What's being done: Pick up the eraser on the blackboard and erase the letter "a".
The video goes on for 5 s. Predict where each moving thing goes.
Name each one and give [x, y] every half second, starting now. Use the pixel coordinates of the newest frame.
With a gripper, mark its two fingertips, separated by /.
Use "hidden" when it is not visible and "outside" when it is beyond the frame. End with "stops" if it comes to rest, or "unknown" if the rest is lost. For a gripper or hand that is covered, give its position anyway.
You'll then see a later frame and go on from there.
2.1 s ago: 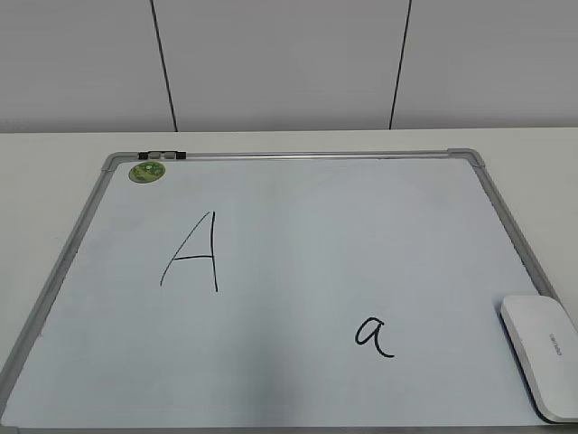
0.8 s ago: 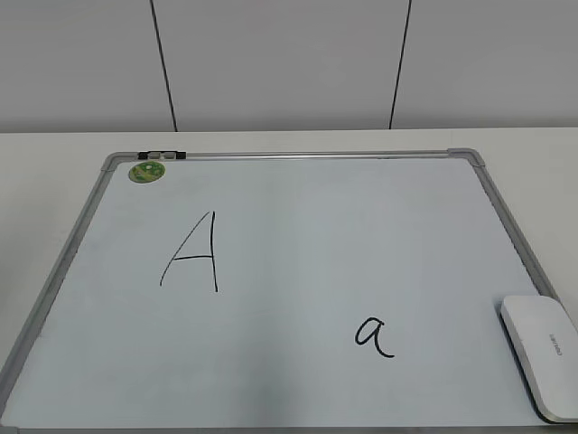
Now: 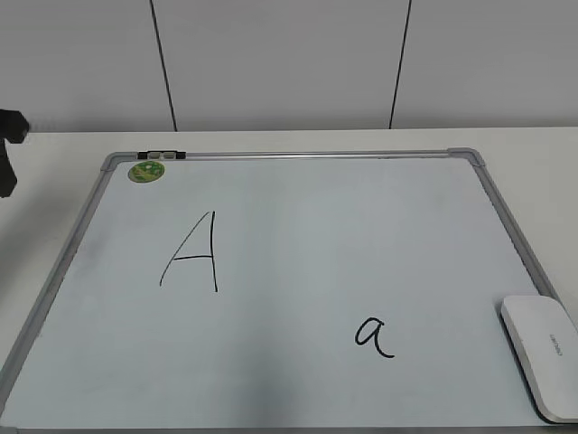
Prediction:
robot's left gripper: [21, 162]/[46, 162] [60, 222]/[82, 223] [73, 229]/[93, 230] [81, 230]/[100, 231] [78, 237]/[97, 237] [86, 239]/[92, 239] [89, 239]/[91, 239] stops
robot's right gripper: outside outside outside outside outside outside outside outside outside [573, 365]/outside [544, 352]/outside

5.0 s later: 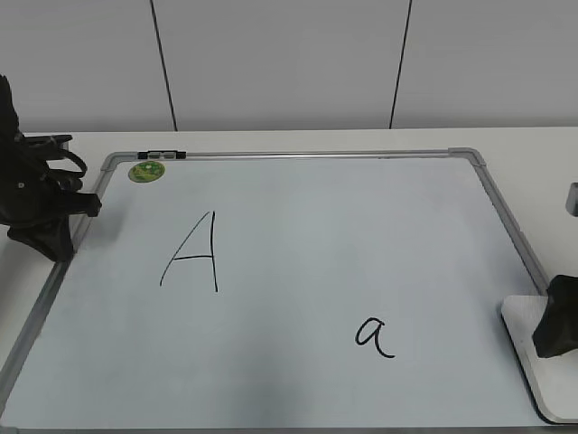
white board eraser: [551, 357] [551, 357] [551, 357] [545, 356] [545, 356] [514, 332] [457, 315] [415, 316] [371, 324] [367, 320] [418, 302]
robot's right gripper: [545, 350]/outside [532, 362]/outside [516, 361]/[575, 362] [516, 358]/[567, 357] [518, 357]/[565, 356] [492, 333]/[539, 330] [425, 307]/[468, 297] [391, 319]/[430, 305] [330, 328]/[369, 313] [339, 322]/[378, 304] [379, 308]/[418, 288]

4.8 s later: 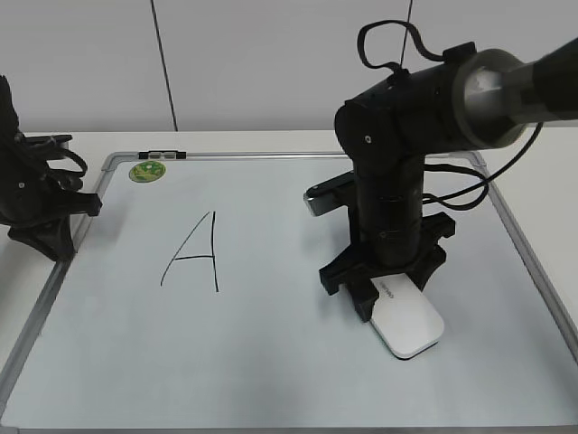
white board eraser: [397, 309] [464, 287] [514, 246] [491, 219] [490, 227] [488, 228] [489, 229] [491, 231] stops
robot's left gripper: [93, 239]/[96, 239] [93, 239]/[97, 239] [93, 239]/[97, 239] [93, 239]/[97, 239] [93, 239]/[97, 239] [93, 239]/[97, 239] [93, 239]/[97, 239] [93, 239]/[97, 239] [93, 238]/[97, 237] [42, 203]/[97, 203] outside/[63, 185]
robot's right gripper: [370, 312]/[408, 291] [429, 287]/[471, 272] [494, 244]/[540, 239] [468, 219]/[509, 215] [466, 226]/[506, 223] [462, 226]/[502, 224] [470, 227]/[511, 226] [469, 227]/[514, 226] [473, 216]/[525, 214] [483, 182]/[536, 180] [497, 126]/[552, 127]

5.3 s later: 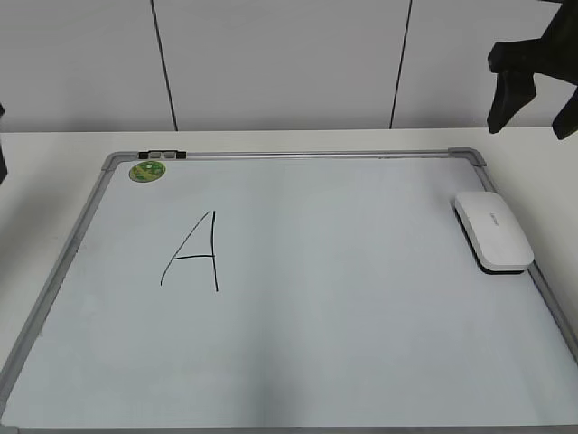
robot's left gripper: outside/[33, 153] outside outside outside stops
robot's right gripper: [498, 125]/[554, 130] [562, 241]/outside outside outside outside stops

